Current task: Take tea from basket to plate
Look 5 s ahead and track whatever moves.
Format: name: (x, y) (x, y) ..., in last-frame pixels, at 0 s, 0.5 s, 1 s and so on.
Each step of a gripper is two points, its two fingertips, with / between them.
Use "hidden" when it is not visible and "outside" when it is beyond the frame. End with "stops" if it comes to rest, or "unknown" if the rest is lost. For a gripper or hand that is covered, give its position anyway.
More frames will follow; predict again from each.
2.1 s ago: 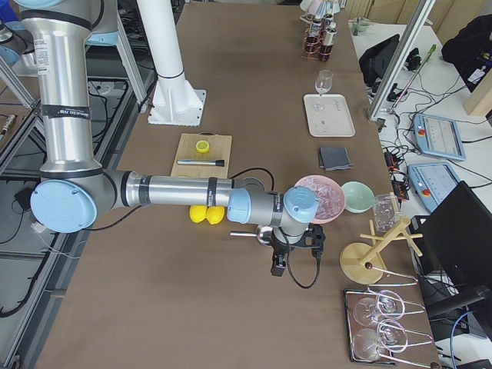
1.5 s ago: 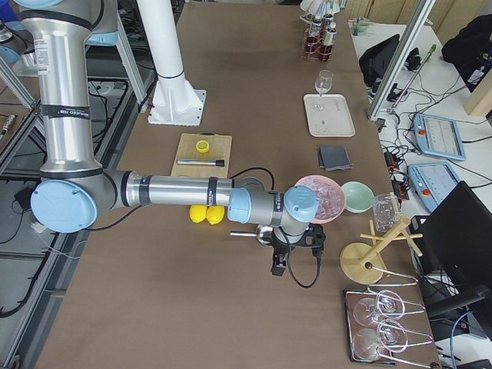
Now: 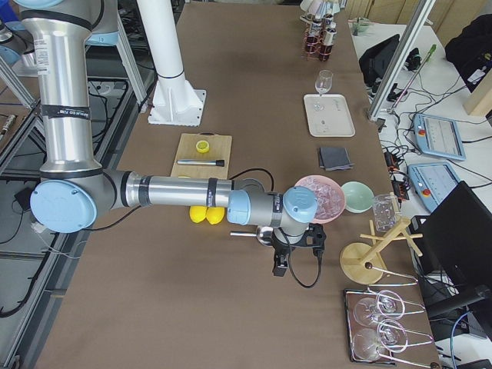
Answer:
tea bottle with white cap: (327, 42) (327, 42) (327, 42) (327, 42) (327, 42) (327, 42) (327, 42) (327, 42) (323, 39) (320, 36) (310, 38)
copper wire basket: (317, 39) (317, 39) (317, 39) (317, 39) (317, 39) (317, 39) (317, 39) (317, 39) (314, 35) (311, 31) (301, 33)
tea bottle with white cap: (314, 35) (314, 35) (314, 35) (314, 35) (314, 35) (314, 35) (314, 35) (313, 35) (310, 30) (306, 26) (295, 27)
tea bottle with white cap: (325, 32) (325, 32) (325, 32) (325, 32) (325, 32) (325, 32) (325, 32) (325, 32) (323, 26) (320, 21) (310, 22)
robot's left gripper: outside outside outside outside outside outside outside outside (319, 3)/(330, 3) (323, 1)/(326, 1) outside

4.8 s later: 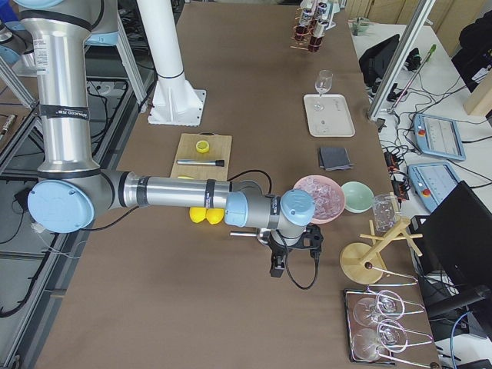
tea bottle with white cap: (317, 34) (299, 44) (281, 65) (263, 88) (262, 95) stops
copper wire basket: (309, 29) (288, 39) (270, 59) (251, 80) (250, 87) (252, 90) stops
tea bottle with white cap: (304, 23) (282, 34) (263, 54) (244, 74) (243, 82) (245, 84) stops
tea bottle with white cap: (319, 18) (297, 29) (280, 48) (263, 68) (262, 74) stops
robot's left gripper: outside (296, 0)/(300, 0) (272, 28)/(277, 28) (256, 45)/(260, 45) (254, 49)/(258, 49) (257, 55)/(261, 55) (261, 58)/(265, 58) (260, 57)/(264, 57) (258, 53)/(262, 53) (261, 58)/(265, 58) (260, 57)/(264, 57)
robot's right gripper: (274, 244)/(273, 271) (274, 244)/(273, 271) (274, 244)/(273, 270) (274, 244)/(273, 270) (275, 244)/(274, 270) (275, 243)/(274, 270) (275, 242)/(274, 269) (278, 238)/(278, 264) (283, 224)/(285, 250) (283, 192)/(291, 216) (280, 160)/(294, 178)

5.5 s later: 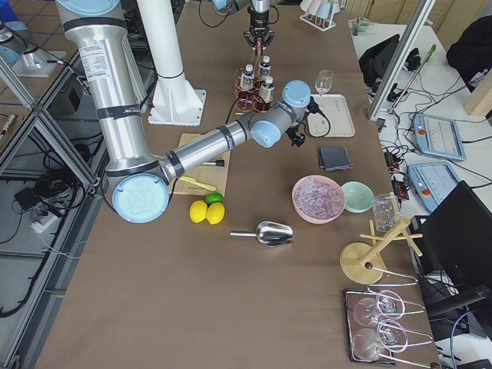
robot's right gripper: (278, 131)/(293, 146) (273, 109)/(288, 123) (262, 88)/(276, 102) (255, 71)/(268, 85) (258, 74)/(271, 87) (260, 76)/(273, 88) (259, 73)/(273, 84) (253, 74)/(267, 84) (255, 76)/(269, 85) (262, 77)/(275, 86) (260, 75)/(273, 84)

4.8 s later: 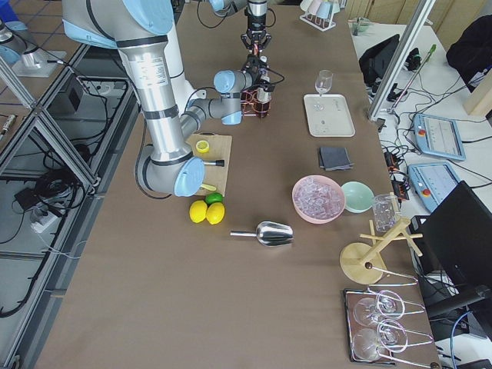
tea bottle with white cap: (263, 97) (263, 97) (263, 97) (263, 97) (263, 96) (264, 94) (267, 91) (273, 87) (278, 84) (293, 91) (311, 102)
copper wire basket: (252, 91) (252, 91) (252, 91) (252, 91) (252, 91) (253, 90) (253, 90) (253, 90) (253, 90) (262, 72) (275, 47)
tea bottle with white cap: (262, 76) (262, 76) (262, 76) (262, 76) (262, 76) hidden hidden hidden hidden hidden (293, 27)
robot's left gripper: (254, 58)/(258, 58) (254, 59)/(258, 58) (254, 59)/(258, 59) (254, 59)/(258, 59) (254, 59)/(258, 59) (254, 59)/(258, 59) (254, 59)/(258, 59) (254, 59)/(258, 59) (254, 57)/(258, 57) (262, 37)/(267, 37) (279, 9)/(283, 8)
robot's right gripper: (261, 76)/(274, 85) (260, 75)/(272, 84) (262, 78)/(271, 84) (263, 76)/(271, 83) (264, 76)/(271, 81) (266, 75)/(271, 79) (271, 69)/(276, 73) (276, 59)/(281, 63) (286, 58)/(291, 62) (297, 71)/(302, 75) (318, 83)/(322, 88)

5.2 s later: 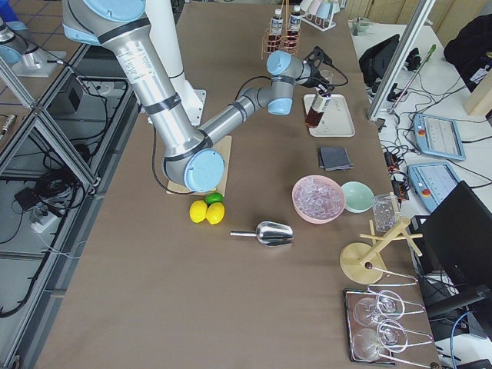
tea bottle with white cap: (318, 107) (324, 108) (329, 110) stops
copper wire basket: (281, 37) (289, 33) (297, 30) (305, 28) (313, 28) (320, 28) (318, 30) (315, 31) stops
tea bottle with white cap: (274, 31) (283, 28) (291, 24) (299, 23) (307, 24) (315, 25) (313, 26) (310, 27) stops
tea bottle with white cap: (293, 27) (300, 25) (308, 23) (315, 22) (322, 22) (329, 22) (327, 23) (324, 25) stops
robot's right gripper: (327, 85)/(331, 89) (344, 85)/(348, 90) (344, 88)/(347, 92) (340, 91)/(343, 96) (336, 92)/(339, 96) (333, 90)/(337, 97) (329, 84)/(336, 97) (326, 83)/(334, 96) (318, 98)/(327, 113) (308, 126)/(316, 142) (301, 154)/(306, 172)

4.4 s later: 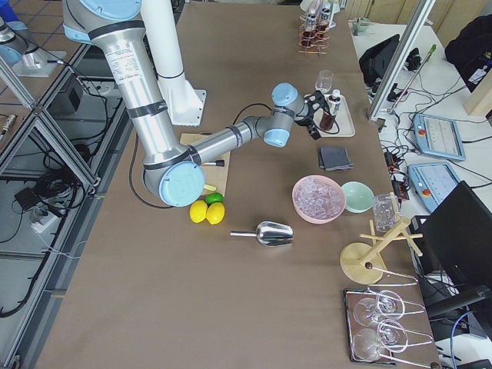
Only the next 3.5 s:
robot's right gripper: (310, 120)/(318, 136) (302, 149)/(307, 167) (298, 176)/(302, 195) (292, 213)/(294, 236) (281, 237)/(281, 262) (275, 247)/(274, 273) (279, 242)/(279, 269) (276, 246)/(275, 272)

